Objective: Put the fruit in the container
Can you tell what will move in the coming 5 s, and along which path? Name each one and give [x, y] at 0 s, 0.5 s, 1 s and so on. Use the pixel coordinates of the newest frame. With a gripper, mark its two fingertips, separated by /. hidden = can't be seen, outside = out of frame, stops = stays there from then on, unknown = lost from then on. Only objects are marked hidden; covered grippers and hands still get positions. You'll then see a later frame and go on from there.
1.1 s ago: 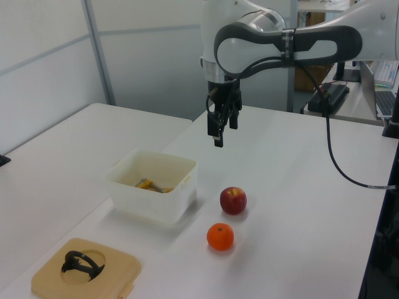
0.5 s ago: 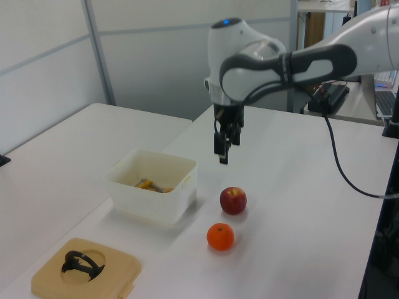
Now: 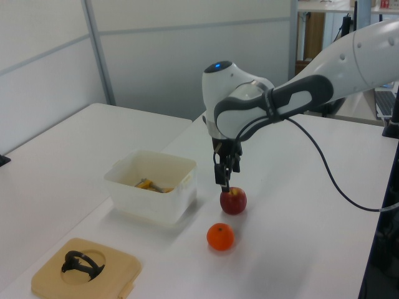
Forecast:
red apple: [233, 201] [233, 201] [233, 201] [227, 196] [204, 167] [178, 165] [175, 186] stops
orange: [220, 237] [220, 237] [220, 237] [220, 237] [220, 237] [220, 237] [220, 237] [220, 237] [220, 237] [217, 233] [209, 224]
gripper: [236, 172]/[226, 190] [241, 182]/[234, 202] [240, 188]/[233, 208] [236, 191]/[230, 209] [214, 156]/[204, 171] [182, 148]/[167, 160] [205, 153]/[191, 168] [222, 190]/[215, 212] [228, 211]/[223, 236] [229, 219]/[226, 244] [224, 220]/[222, 240]

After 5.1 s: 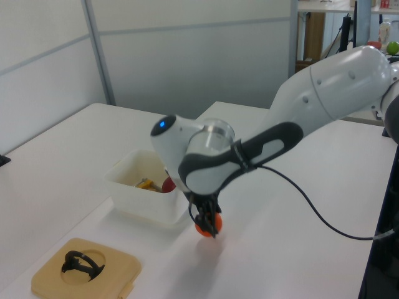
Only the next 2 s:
orange: [208, 223] [182, 172] hidden hidden hidden
gripper: [220, 215]/[217, 234] [194, 166]/[185, 181] [179, 158]/[162, 174] [222, 141]/[210, 158] [225, 141]/[214, 158]

